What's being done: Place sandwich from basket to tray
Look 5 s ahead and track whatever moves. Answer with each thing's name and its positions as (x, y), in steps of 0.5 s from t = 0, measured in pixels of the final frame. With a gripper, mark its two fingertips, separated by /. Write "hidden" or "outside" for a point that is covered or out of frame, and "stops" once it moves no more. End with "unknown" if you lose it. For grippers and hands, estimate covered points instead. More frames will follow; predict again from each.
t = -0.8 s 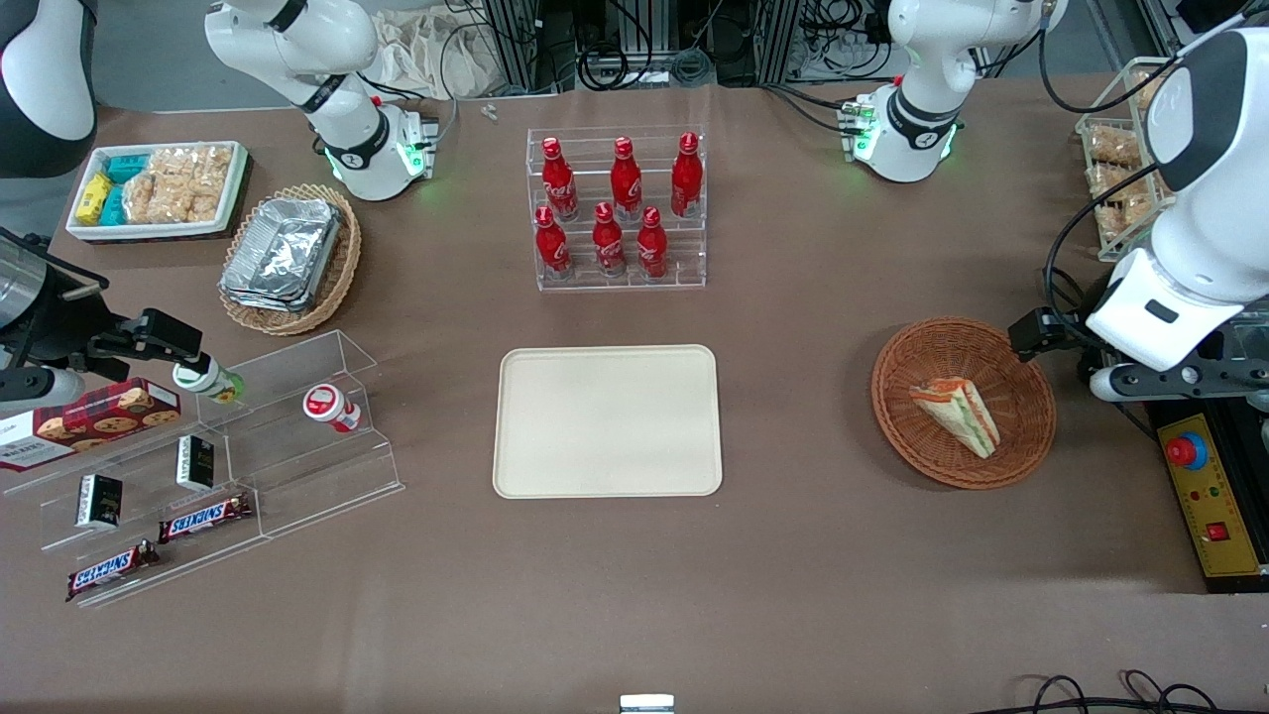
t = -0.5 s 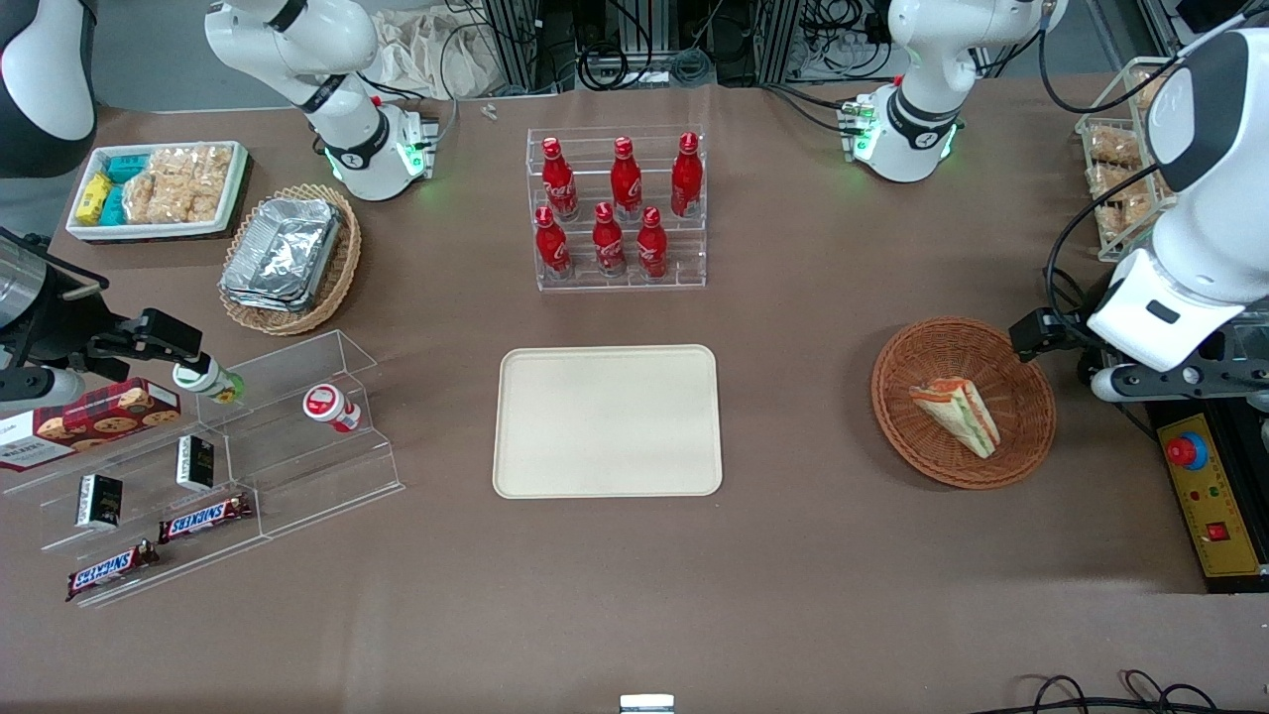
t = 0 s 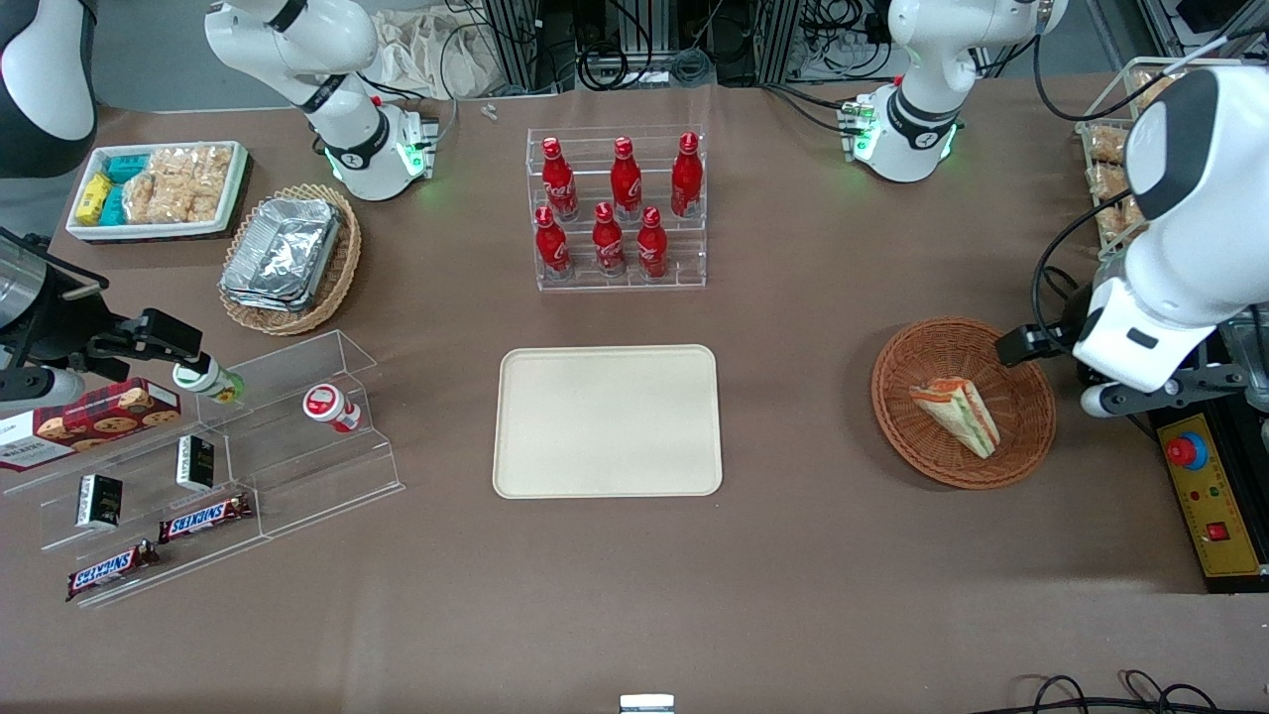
wrapped triangular sandwich: (960, 415) (960, 415) (960, 415) (960, 415) (960, 415) (960, 415) (984, 405) (1002, 396) (893, 405) (784, 415) (719, 421)
gripper: (1007, 365)/(1082, 350) (977, 376)/(1034, 344) (960, 393)/(1005, 359) (946, 410)/(988, 378) (940, 425)/(979, 393) (941, 425)/(973, 398) (950, 418)/(962, 408) (1010, 389)/(1018, 385) (957, 371)/(967, 368) (765, 378)/(775, 379) (681, 401)/(689, 403)

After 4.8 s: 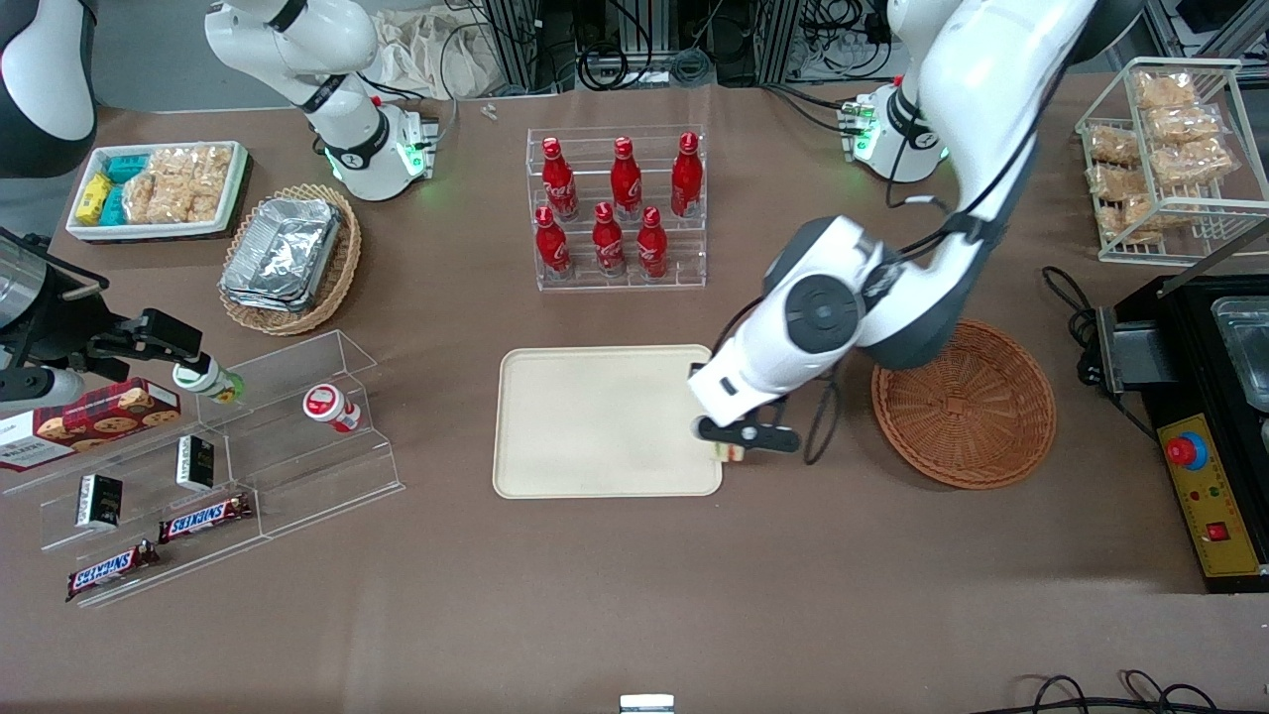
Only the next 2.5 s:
wrapped triangular sandwich: (728, 420) (709, 422) (691, 424) (680, 424) stops
gripper: (716, 396)/(725, 398) (668, 407)/(676, 409) (671, 411)/(680, 412) (657, 414)/(703, 417) (797, 427)/(863, 415) (882, 401)/(951, 380)

